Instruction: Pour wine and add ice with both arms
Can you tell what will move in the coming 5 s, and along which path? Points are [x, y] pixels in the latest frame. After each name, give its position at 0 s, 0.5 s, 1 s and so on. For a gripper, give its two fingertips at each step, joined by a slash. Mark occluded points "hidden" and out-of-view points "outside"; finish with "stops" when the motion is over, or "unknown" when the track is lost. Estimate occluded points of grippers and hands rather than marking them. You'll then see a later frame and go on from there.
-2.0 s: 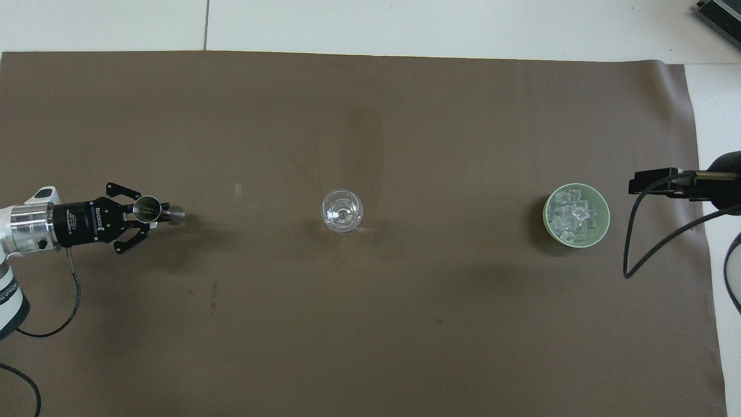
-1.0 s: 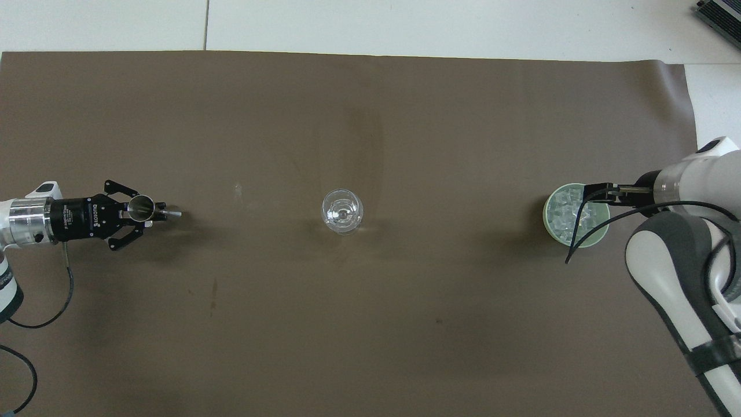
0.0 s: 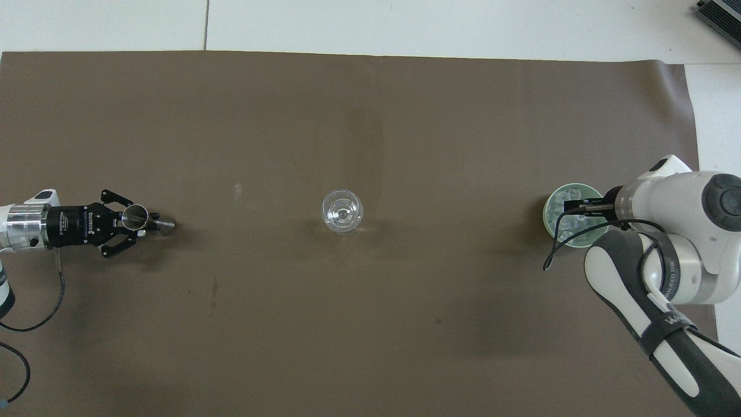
clear ice cube: [578, 214] [578, 214] [578, 214] [578, 214] [578, 214] [578, 214] [586, 212] [586, 188] [538, 153] [449, 126] [388, 129]
robot's left gripper: [158, 215]/[158, 225] [159, 216]/[159, 225] [156, 206]/[157, 235] [148, 197]/[149, 239] [127, 182]/[128, 226] [106, 164]/[107, 210] [96, 144]/[97, 195] [52, 132]/[54, 191] [52, 135]/[47, 194] [74, 143]/[52, 198] [77, 162]/[34, 200]
robot's right gripper: [607, 207]/[569, 207] [598, 206]/[570, 207] [591, 211]/[564, 212] [599, 213]/[574, 217] [593, 214]/[570, 217] [585, 216]/[575, 217] [602, 207]/[591, 208] [596, 181]/[584, 181] [543, 146]/[532, 141] [453, 120]/[445, 109] [388, 127]/[382, 116]

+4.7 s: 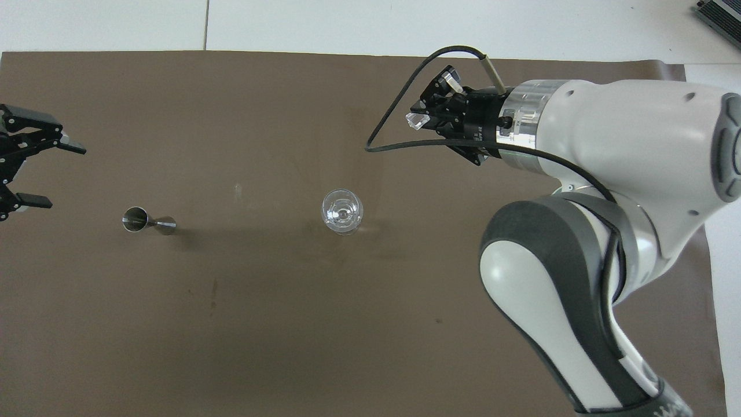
clear ice cube: [416, 119] [370, 135] [349, 161] [339, 185] [338, 198] [338, 205] [340, 210] stops
robot's left gripper: [79, 150]/[48, 200] [75, 171]/[25, 200] [100, 187]/[37, 196] [105, 198]/[42, 199] [105, 203]/[43, 200] [99, 212]/[37, 211] [100, 218]/[38, 218] [90, 219]/[28, 220] [86, 217]/[24, 219] [105, 220]/[43, 219] [101, 215]/[42, 215]
robot's right gripper: [422, 119]/[415, 107] [373, 134]/[366, 123] [351, 165]/[343, 156] [344, 186]/[336, 178] [349, 196]/[341, 188] [345, 201]/[337, 193] [359, 212]/[327, 182] [371, 210]/[335, 175] [469, 220]/[423, 191] [569, 218]/[514, 199] [650, 228]/[589, 213]

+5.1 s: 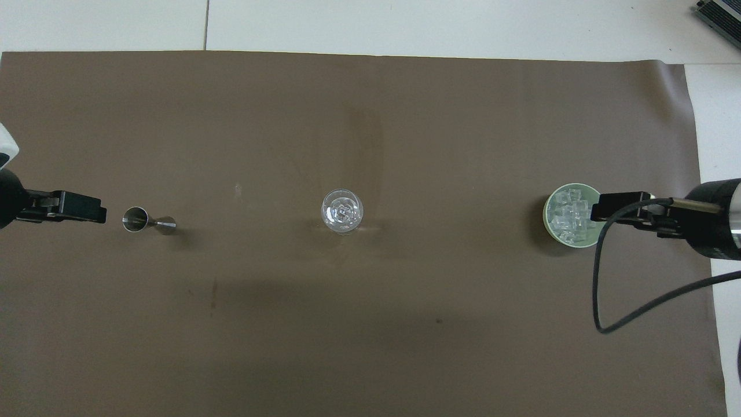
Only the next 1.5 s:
robot's left gripper: [100, 215]/[41, 215] [96, 221]/[34, 220] [90, 221]/[26, 221] [96, 226]/[32, 225]
robot's right gripper: [658, 228]/[596, 213] [730, 227]/[660, 214] [730, 202]/[659, 189] [718, 207]/[648, 196]

